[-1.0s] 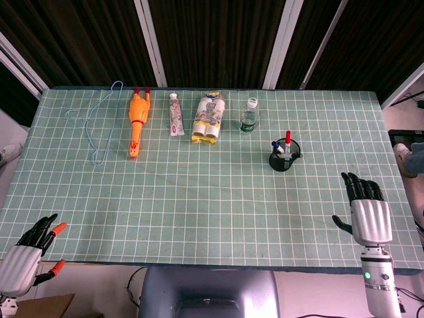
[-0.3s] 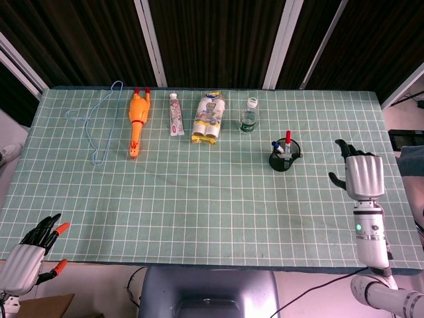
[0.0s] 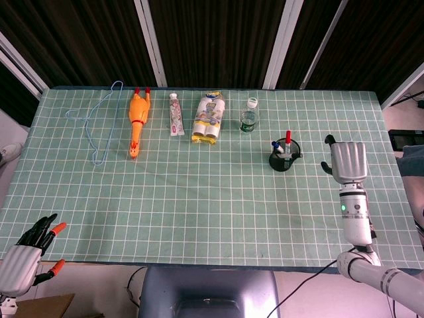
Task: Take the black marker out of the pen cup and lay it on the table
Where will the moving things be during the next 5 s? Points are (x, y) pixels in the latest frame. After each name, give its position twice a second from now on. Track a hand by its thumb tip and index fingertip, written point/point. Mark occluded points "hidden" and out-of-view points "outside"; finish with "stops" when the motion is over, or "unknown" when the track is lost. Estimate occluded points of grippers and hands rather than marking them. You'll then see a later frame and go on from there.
black-capped white marker: (289, 156) (289, 156) (289, 156) (289, 156) (288, 155) (288, 155) (286, 155) (286, 174) hidden hidden (300, 184)
right robot hand: (322, 163)/(326, 140) (310, 162)/(313, 146) (302, 160)/(304, 149) (297, 159)/(299, 151) (296, 158)/(298, 151) (296, 157)/(297, 151) (292, 158)/(291, 152) (291, 179)/(291, 172) (310, 185)/(309, 172) (299, 181)/(298, 169) (290, 185)/(284, 166)

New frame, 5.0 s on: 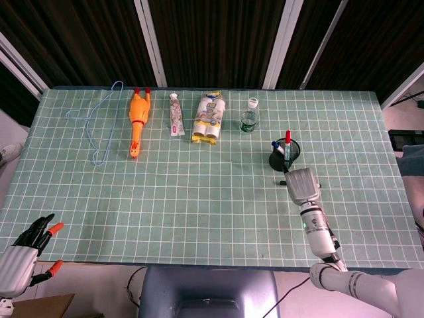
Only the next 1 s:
right robot hand: (290, 185)/(284, 166) (288, 195)/(285, 163) (329, 221)/(333, 180)

